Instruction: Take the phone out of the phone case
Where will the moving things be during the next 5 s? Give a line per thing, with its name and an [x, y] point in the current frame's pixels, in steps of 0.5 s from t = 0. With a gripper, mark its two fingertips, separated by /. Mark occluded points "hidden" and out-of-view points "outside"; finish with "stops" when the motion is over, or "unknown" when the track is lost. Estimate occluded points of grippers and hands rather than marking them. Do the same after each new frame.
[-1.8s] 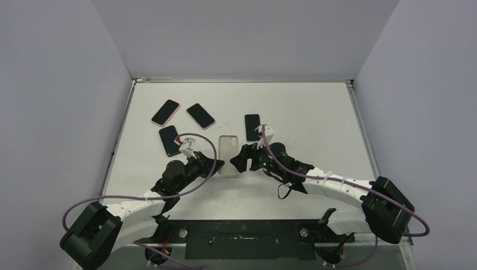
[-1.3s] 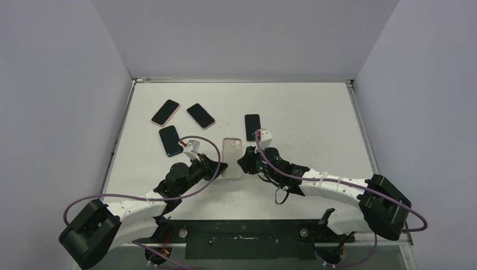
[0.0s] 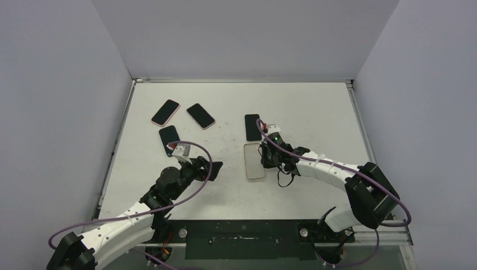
robot's left gripper: [206, 159]/[221, 162] [200, 158]/[218, 160] [200, 158]/[218, 161] [200, 158]/[218, 160] [200, 159]/[218, 161] [195, 160]/[213, 157] [184, 152]/[203, 144] [163, 145]/[184, 139] [158, 138]/[179, 133] [160, 142]/[179, 136] [163, 140]/[179, 135]
robot's right gripper: [262, 161]/[264, 161] [264, 160]/[265, 160] [264, 159]/[265, 159] [265, 160]/[267, 160] [262, 159]/[268, 159] [264, 145]/[285, 144] [292, 140]/[316, 139] [302, 144]/[326, 144] [301, 145]/[325, 145] [297, 146]/[321, 145] [295, 146]/[318, 146]

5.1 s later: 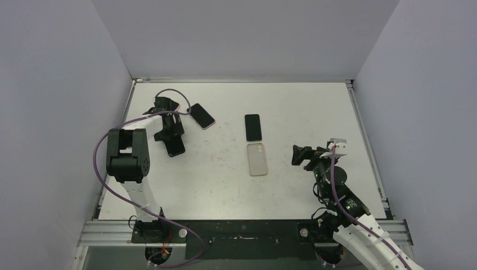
dark blue-edged phone: [173, 142] [202, 152] [222, 155] [230, 157] [233, 157] [234, 156] [244, 152] [244, 152] [242, 154] [238, 156] [232, 153]
black phone case: [173, 142] [202, 152] [222, 155] [230, 157] [233, 157] [234, 156] [244, 152] [244, 152] [242, 154] [238, 156] [232, 153]
robot's left gripper: [165, 140]/[180, 135] [195, 149]/[209, 143] [215, 152]/[227, 147] [223, 154]/[234, 149] [227, 153]/[237, 149] [226, 151]/[236, 148] [221, 141]/[232, 147] [233, 146]/[239, 154] [236, 147]/[238, 153] [235, 148]/[235, 149] [226, 146]/[226, 146]
robot's right gripper: [294, 146]/[317, 147] [282, 151]/[304, 148] [251, 167]/[269, 158] [233, 170]/[251, 160] [231, 164]/[238, 161] [234, 161]/[237, 160] [248, 158]/[250, 157] [251, 154]/[252, 153] [246, 159]/[247, 158] [245, 162]/[245, 160] [240, 165]/[243, 154]

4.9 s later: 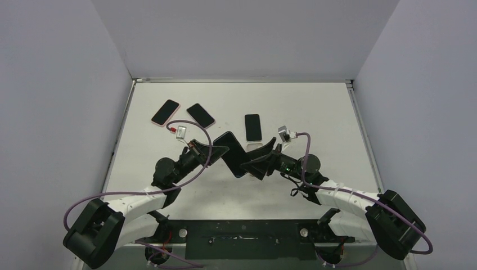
dark blue-edged phone: [233, 154] [226, 145] [226, 144] [226, 144] [228, 144] [229, 143] [227, 144] [227, 147] stops
black phone case: [233, 154] [226, 145] [226, 144] [226, 144] [228, 144] [229, 143] [227, 144] [227, 147] stops
robot's left gripper: [228, 146]/[228, 146] [218, 139]/[219, 138] [218, 138]/[218, 138] [219, 138]/[218, 137] [221, 140]/[220, 139] [223, 139]/[223, 139] [218, 138]/[218, 138] [222, 141]/[222, 142] stops
robot's right gripper: [240, 165]/[244, 154] [234, 172]/[238, 161] [233, 167]/[235, 161] [234, 164]/[234, 162] [235, 166]/[236, 163] [240, 163]/[241, 160] [244, 169]/[252, 152] [247, 175]/[254, 153] [242, 178]/[243, 160] [241, 176]/[240, 165] [238, 171]/[237, 165]

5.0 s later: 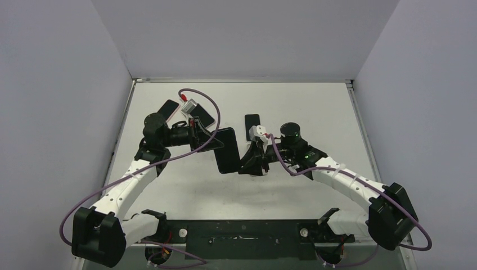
robot's right gripper: [238, 171]/[237, 165] [236, 166]/[235, 162] [235, 161]/[234, 157] [235, 165]/[234, 159] [236, 173]/[234, 160] [232, 170]/[230, 162] [231, 171]/[229, 166] [229, 168]/[228, 164] [231, 159]/[231, 157] [237, 160]/[245, 144] [237, 162]/[246, 152]

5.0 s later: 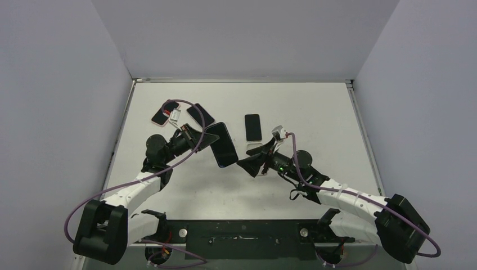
dark blue-edged phone: [222, 145] [224, 144] [224, 143] [224, 143] [224, 142] [225, 142] [226, 142] [227, 141] [231, 142] [236, 148] [236, 148]
black phone case: [222, 145] [224, 144] [224, 143] [224, 143] [224, 142] [225, 142] [226, 142] [227, 141] [231, 142] [236, 148] [236, 148]
robot's left gripper: [218, 136]/[219, 136] [220, 135]/[220, 135] [220, 134]/[221, 134] [221, 135]/[222, 135] [220, 134]/[220, 134] [220, 133]/[221, 133] [222, 133]/[222, 133] [223, 132]/[223, 132] [228, 131]/[229, 131] [235, 137]/[235, 138] [234, 137]/[236, 138]

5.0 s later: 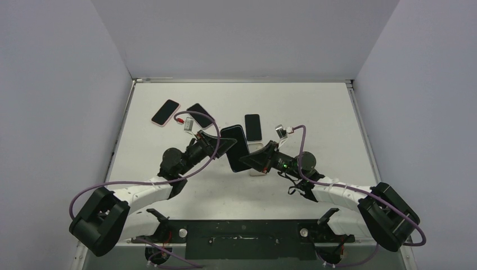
dark blue-edged phone: [236, 148] [242, 144] [243, 143] [243, 143] [244, 144] [244, 147] [247, 151] [251, 155] [262, 152] [268, 151] [270, 151]
black phone case: [236, 148] [242, 144] [243, 143] [243, 143] [244, 144] [242, 146] [237, 144] [231, 142] [231, 153] [235, 160] [239, 161]
robot's left gripper: [234, 138]/[236, 139] [223, 145]/[227, 148] [229, 156]/[234, 160] [234, 160]/[238, 165] [237, 157]/[241, 160] [241, 155]/[242, 155] [235, 148]/[236, 148] [227, 148]/[229, 148] [226, 162]/[228, 161] [231, 169]/[233, 169] [235, 169]/[237, 169]
robot's right gripper: [240, 158]/[240, 157] [246, 153]/[246, 153] [246, 153]/[247, 153] [247, 153]/[247, 153] [247, 155]/[247, 154] [247, 157]/[247, 156] [248, 163]/[248, 162] [253, 166]/[253, 165] [264, 161]/[265, 160] [270, 159]/[272, 158] [270, 160]/[272, 159]

